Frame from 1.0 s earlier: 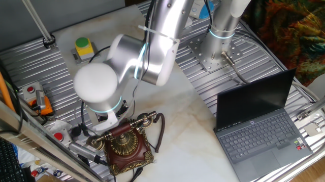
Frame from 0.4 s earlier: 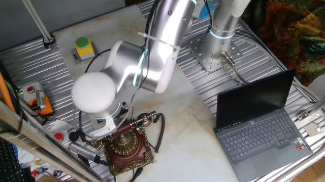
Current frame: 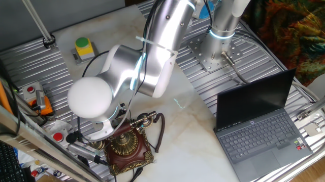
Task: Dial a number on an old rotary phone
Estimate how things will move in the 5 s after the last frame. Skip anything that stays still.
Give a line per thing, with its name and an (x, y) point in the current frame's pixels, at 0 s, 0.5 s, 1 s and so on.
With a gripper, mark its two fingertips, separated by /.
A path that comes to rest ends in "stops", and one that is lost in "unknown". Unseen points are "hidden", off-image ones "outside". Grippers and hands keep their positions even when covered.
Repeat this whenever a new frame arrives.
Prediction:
small blue dialing stick: hidden hidden hidden hidden (112, 115) (110, 108) (112, 104) (113, 103) (114, 102) (116, 97) (121, 89)
gripper: (115, 116)/(113, 117) (114, 117)/(112, 118) (113, 121)/(111, 121) (107, 123)/(105, 123) (111, 112)/(110, 113) (111, 108)/(110, 108) (114, 105)/(112, 105) (116, 103)/(114, 104) (116, 103)/(114, 103) (117, 98)/(116, 98) (120, 89)/(119, 89)

